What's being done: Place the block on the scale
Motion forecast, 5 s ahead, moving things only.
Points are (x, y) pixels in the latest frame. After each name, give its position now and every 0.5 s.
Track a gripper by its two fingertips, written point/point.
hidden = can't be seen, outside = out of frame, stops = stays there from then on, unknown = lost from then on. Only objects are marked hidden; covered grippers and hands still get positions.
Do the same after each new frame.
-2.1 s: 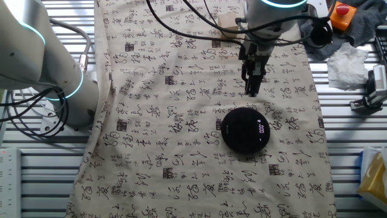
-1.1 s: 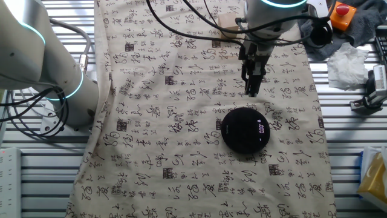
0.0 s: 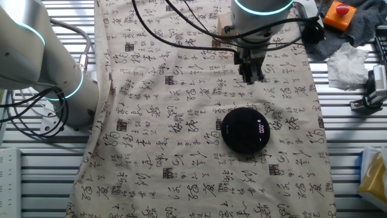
gripper: (243, 70)/(247, 84) (245, 76)/(245, 77) (244, 75)/(244, 75) (245, 74)/(245, 74) (244, 71)/(245, 75) (246, 63)/(248, 75) (249, 59)/(250, 71) (249, 52)/(252, 71) (250, 51)/(252, 69) (254, 48)/(256, 67) (254, 46)/(256, 65)

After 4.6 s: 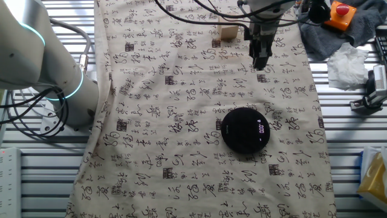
gripper: (254, 48)/(256, 66) (254, 46)/(256, 65) (255, 44)/(257, 62) (255, 42)/(257, 59) (255, 42)/(258, 59) (254, 43)/(258, 59) (248, 49)/(253, 66) stops

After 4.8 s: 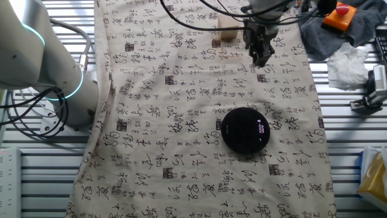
gripper: (248, 49)/(255, 66) (248, 52)/(253, 63) (248, 53)/(254, 63) (249, 51)/(254, 62) (246, 39)/(252, 55) (243, 34)/(247, 50) (243, 28)/(245, 44) (241, 24)/(245, 39) (237, 18)/(240, 33) (235, 13)/(238, 28) (234, 10)/(236, 25)

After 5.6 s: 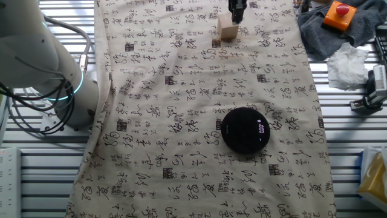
gripper: (234, 11)/(235, 26) (235, 12)/(236, 26) (235, 10)/(238, 26) (233, 7)/(236, 30) (232, 7)/(235, 30) (231, 11)/(234, 32) (229, 15)/(233, 33) (229, 16)/(233, 33) (230, 17)/(233, 33) (230, 20)/(233, 32) (233, 17)/(236, 30)

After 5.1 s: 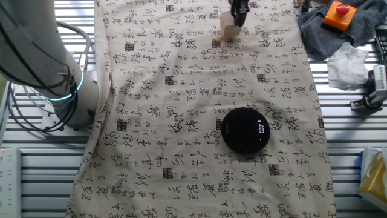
wooden block: (230, 25) (236, 27) (241, 38) (242, 51) (243, 59) (243, 67) (244, 70) stops
gripper: (233, 17)/(236, 30) (239, 18)/(244, 32) (243, 31)/(249, 45) (242, 45)/(249, 60) (243, 56)/(251, 71) (245, 60)/(254, 75) (244, 60)/(254, 76) (246, 60)/(254, 76) stops

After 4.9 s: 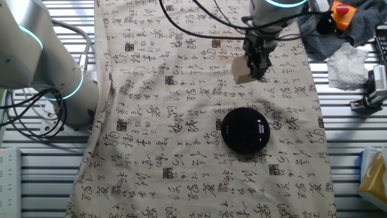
wooden block: (244, 70) (247, 80) (250, 95) (251, 106) (252, 114) (253, 120) (253, 123) stops
gripper: (247, 60)/(252, 76) (251, 71)/(257, 88) (254, 88)/(260, 105) (255, 96)/(261, 114) (256, 103)/(263, 121) (257, 109)/(264, 127) (257, 111)/(264, 129) (256, 112)/(264, 129) stops

